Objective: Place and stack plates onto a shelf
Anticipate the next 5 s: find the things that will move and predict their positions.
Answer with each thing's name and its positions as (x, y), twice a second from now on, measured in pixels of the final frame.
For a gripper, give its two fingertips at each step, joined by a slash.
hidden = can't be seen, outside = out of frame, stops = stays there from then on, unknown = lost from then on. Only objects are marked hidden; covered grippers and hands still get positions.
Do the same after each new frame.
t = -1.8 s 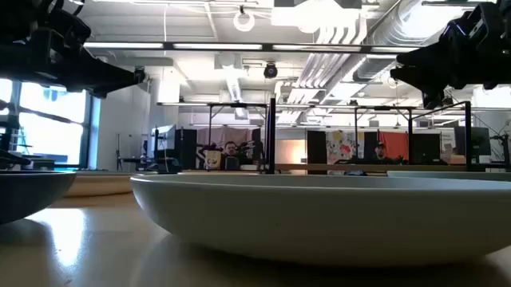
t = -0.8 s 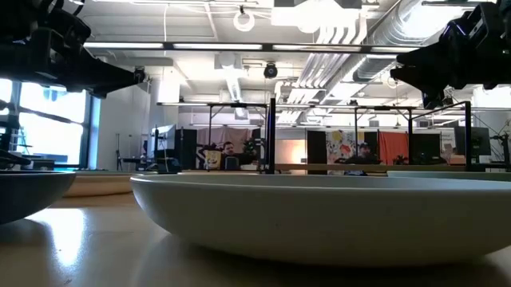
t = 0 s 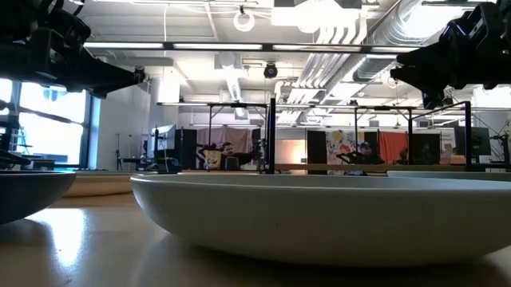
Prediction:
robot's left gripper: (138, 80)/(135, 77) (139, 80)/(135, 77) (142, 73)/(141, 66) (142, 68)/(141, 58) (141, 57)/(140, 46) (129, 0)/outside (147, 30)/(149, 20) (148, 39)/(149, 29) stops
robot's right gripper: (396, 62)/(391, 73) (396, 62)/(391, 73) (396, 62)/(390, 73) (394, 59)/(389, 71) (400, 22)/(394, 37) outside/(398, 3) (393, 18)/(397, 33) (394, 60)/(404, 73) (418, 113)/(431, 120) (444, 159)/(455, 159) (448, 182)/(458, 178)

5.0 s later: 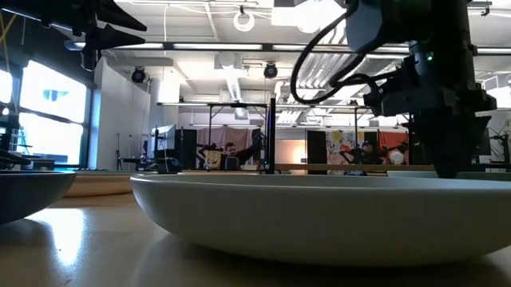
light green plate: (465, 185) (465, 185) (467, 170) (448, 131) (422, 123) (399, 129) (398, 147) (402, 154) stops
robot's left gripper: (147, 41)/(148, 32) (147, 42)/(148, 32) (145, 47)/(147, 38) (145, 47)/(147, 38) (145, 50)/(147, 41) (145, 50)/(147, 41) (145, 50)/(147, 41) (144, 51)/(147, 42) (144, 51)/(147, 42) (144, 51)/(147, 42) (138, 35)/(136, 21)
robot's right gripper: (448, 182)/(458, 178) (456, 185)/(457, 184) (463, 174)/(463, 174) (423, 110)/(423, 110) (391, 89)/(391, 89) (388, 128)/(388, 128) (387, 146)/(387, 146) (389, 152)/(389, 152) (390, 153)/(390, 152) (378, 143)/(380, 141) (334, 102)/(339, 105)

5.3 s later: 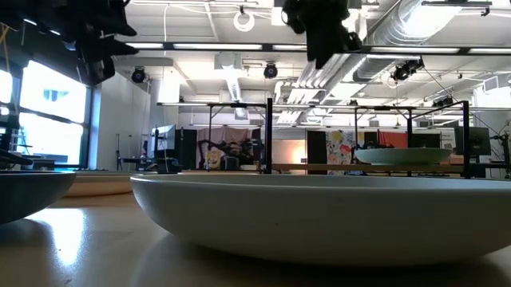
dark gray plate: (20, 195) (20, 195) (20, 195) (20, 195) (20, 195) (20, 195) (22, 196) (49, 171) (93, 129) (137, 86) (184, 65)
robot's left gripper: (137, 51)/(136, 37) (132, 57)/(130, 41) (147, 47)/(145, 28) (103, 68)/(85, 52) (64, 138)/(38, 129) (52, 172)/(25, 167) (43, 201)/(15, 199) (20, 194)/(18, 194) (55, 135)/(55, 135) (137, 70)/(137, 70) (172, 55)/(172, 55)
robot's right gripper: (313, 61)/(318, 67) (316, 31)/(324, 38) (325, 15)/(333, 23) (327, 14)/(333, 23) (327, 14)/(332, 23) (327, 14)/(332, 23) (327, 14)/(332, 23) (327, 14)/(332, 23) (327, 12)/(333, 21) (301, 7)/(311, 21) (275, 7)/(285, 16)

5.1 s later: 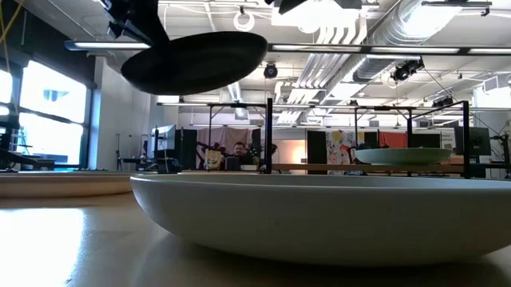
dark gray plate: (194, 63) (211, 43) (214, 39) (214, 36) (235, 45) (270, 63) (304, 76) (327, 74) (344, 90) (354, 103) (362, 109)
robot's left gripper: (175, 52)/(175, 52) (184, 36)/(184, 36) (187, 33)/(187, 33) (188, 35)/(190, 33) (193, 33)/(197, 25) (179, 7)/outside (174, 11)/(176, 2) (172, 18)/(176, 15) (171, 27)/(175, 25) stops
robot's right gripper: (269, 5)/(279, 13) (259, 15)/(270, 23) (263, 24)/(264, 24) (263, 25)/(263, 25) (267, 27)/(267, 27) (297, 42)/(297, 42) (332, 55)/(332, 55) (354, 51)/(354, 51) (381, 79)/(381, 79) (395, 99)/(395, 99) (402, 102)/(402, 102)

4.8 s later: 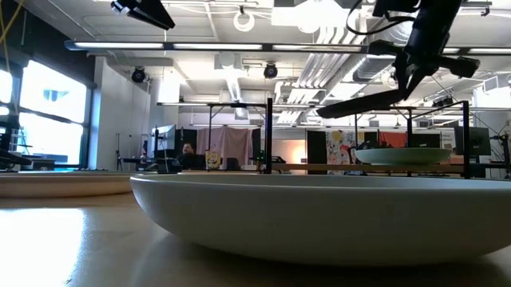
dark gray plate: (359, 104) (366, 118) (378, 118) (386, 128) (367, 121) (378, 119) (390, 122) (390, 129) (394, 134) (388, 149) (388, 149)
robot's left gripper: (171, 28)/(175, 27) (171, 28)/(175, 27) (171, 28)/(175, 27) (171, 28)/(175, 27) (181, 25)/(185, 22) (200, 24)/(204, 20) (200, 25)/(204, 21) stops
robot's right gripper: (403, 99)/(403, 99) (408, 108)/(408, 108) (421, 106)/(421, 106) (426, 113)/(426, 113) (397, 108)/(397, 108) (426, 104)/(426, 104) (432, 106)/(432, 106) (430, 112)/(430, 112) (433, 115)/(434, 115) (429, 115)/(439, 114) (392, 123)/(403, 124)

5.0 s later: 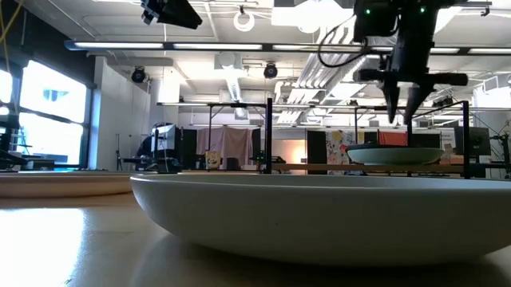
dark blue plate: hidden hidden hidden hidden hidden hidden hidden hidden hidden (443, 136) (418, 122)
white plate: (334, 217) (334, 217) (334, 217) (334, 217) (334, 217) (334, 217) (334, 217) (334, 217) (334, 217) (324, 216) (317, 215)
robot's left gripper: (198, 28)/(202, 24) (185, 37)/(188, 31) (177, 36)/(178, 27) (174, 32)/(175, 21) (175, 37)/(178, 27) (175, 41)/(179, 32) (179, 52)/(184, 44) (182, 62)/(186, 54) stops
robot's right gripper: (392, 123)/(403, 124) (409, 102)/(416, 108) (501, 83)/(497, 94) outside outside outside outside outside outside (472, 121)/(472, 121) (429, 104)/(429, 104)

